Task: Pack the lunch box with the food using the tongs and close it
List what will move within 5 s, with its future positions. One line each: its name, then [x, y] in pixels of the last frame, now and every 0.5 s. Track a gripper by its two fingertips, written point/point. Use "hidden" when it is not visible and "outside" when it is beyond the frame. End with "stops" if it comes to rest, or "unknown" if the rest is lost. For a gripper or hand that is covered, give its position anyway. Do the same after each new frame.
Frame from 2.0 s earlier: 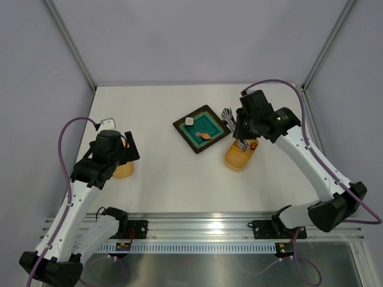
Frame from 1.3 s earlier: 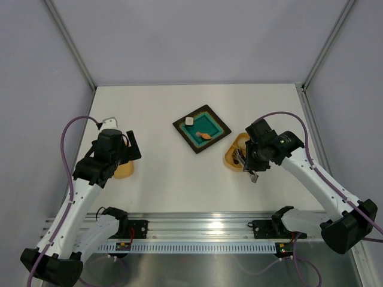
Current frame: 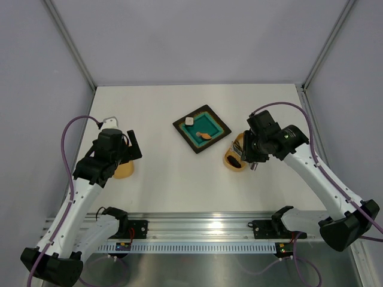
metal tongs: [244, 156] [227, 144] [216, 141] [215, 142] [215, 141] [216, 138] [216, 135] [217, 131] [235, 133] [260, 138] [262, 147]
orange shrimp: [204, 136] [204, 136] [204, 136] [204, 136] [204, 136] [204, 134] [204, 131] [205, 128] [225, 127] [252, 129] [256, 140]
robot's right gripper: [242, 159]/[249, 160] [225, 147]/[232, 147] [217, 144]/[226, 142] [214, 146]/[225, 144] [216, 146]/[222, 144] [215, 143]/[220, 142] [215, 139]/[220, 138] [217, 137]/[221, 136] [237, 130]/[242, 130] [259, 143]/[264, 144] [260, 152]/[266, 153]

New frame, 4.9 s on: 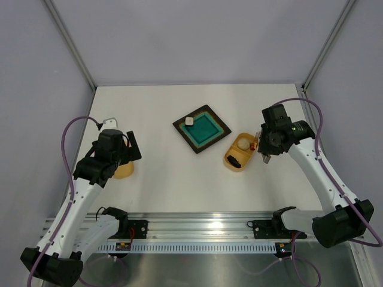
metal tongs: [262, 146] [259, 150] [259, 150] [259, 150] [261, 149] [262, 146] [260, 144] [254, 142] [217, 139] [204, 136] [197, 135]
orange shrimp: [256, 140] [253, 144] stops
robot's right gripper: [261, 151]/[266, 152] [257, 153]/[263, 154] [256, 154]/[262, 155] [255, 154]/[261, 155] [258, 152]/[263, 153] [258, 149]/[263, 150] [257, 147]/[262, 148] [256, 145]/[261, 146] [215, 143]/[220, 142] [201, 140]/[208, 140] [196, 139]/[205, 139]

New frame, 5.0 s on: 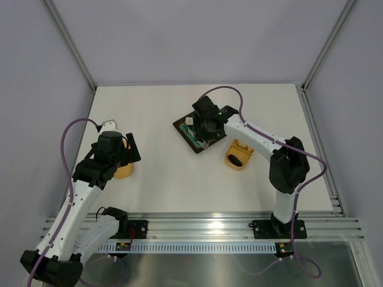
metal tongs: [197, 135] [193, 131] [197, 130] [234, 139] [249, 162] [249, 165] [245, 160] [242, 160] stops
dark spiky sea cucumber: [235, 160] [235, 160] [235, 160] [235, 160] [235, 160] [231, 158] [228, 156] stops
white-topped sushi cube: [189, 121] [189, 121] [191, 125] [229, 127] [245, 149] [245, 153] [240, 148] [237, 149] [236, 150] stops
robot's right gripper: [196, 139]/[205, 139] [192, 137]/[201, 136] [196, 136]/[203, 135] [232, 142]/[240, 143] [251, 168]/[259, 170] [247, 169]/[255, 170] [243, 161]/[250, 163] [239, 161]/[247, 162] [239, 163]/[247, 164] stops

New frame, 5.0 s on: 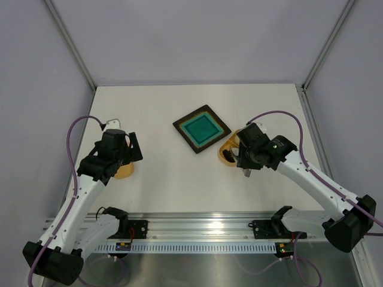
robot's right gripper: [239, 164]/[247, 165] [239, 164]/[250, 165] [242, 162]/[247, 162] [242, 162]/[247, 163] [239, 163]/[244, 164] [244, 161]/[248, 161] [243, 169]/[248, 170] [239, 169]/[244, 169] [238, 167]/[242, 167] [232, 163]/[237, 163] [234, 161]/[239, 161]

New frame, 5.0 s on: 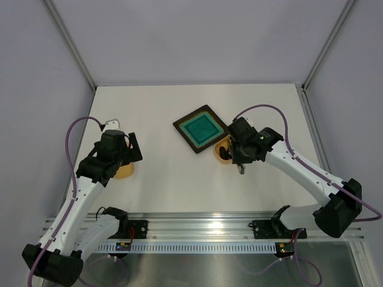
metal tongs: [236, 156] [229, 159] [230, 157] [235, 159] [236, 165] [235, 161] [231, 163] [231, 164] [234, 150] [264, 145] [276, 152]
dark spiky sea cucumber: [224, 154] [217, 154] stops
robot's right gripper: [234, 161]/[239, 161] [228, 164]/[232, 163] [229, 162]/[233, 161] [234, 164]/[239, 164] [234, 171]/[239, 171] [233, 167]/[237, 167] [230, 172]/[235, 171] [231, 174]/[235, 174] [233, 156]/[237, 156] [266, 151]/[271, 152] [273, 157]/[277, 160]

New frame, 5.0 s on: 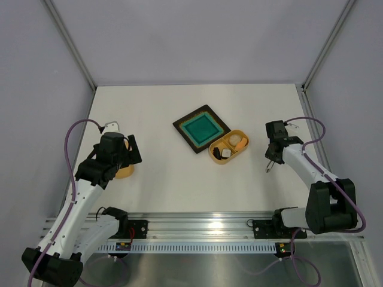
yellow lid: [122, 160] [122, 160] [122, 160] [122, 160] [122, 160] [126, 160] [141, 159] [153, 156] [157, 156] [160, 157] [165, 159]
robot's left gripper: [115, 160]/[137, 154] [115, 161]/[137, 155] [121, 160]/[140, 156] [124, 155]/[135, 152] [129, 157]/[132, 157] [135, 155]/[136, 155] [150, 154]/[151, 154] [162, 152]/[163, 152] [168, 153]/[168, 153] stops
robot's right gripper: [273, 158]/[277, 160] [265, 152]/[282, 160] [264, 141]/[282, 150] [263, 137]/[282, 147] [261, 138]/[279, 148] [261, 138]/[279, 147] [255, 138]/[272, 148] [223, 140]/[240, 148] [186, 131]/[202, 138] [165, 142]/[178, 145] [170, 146]/[170, 146]

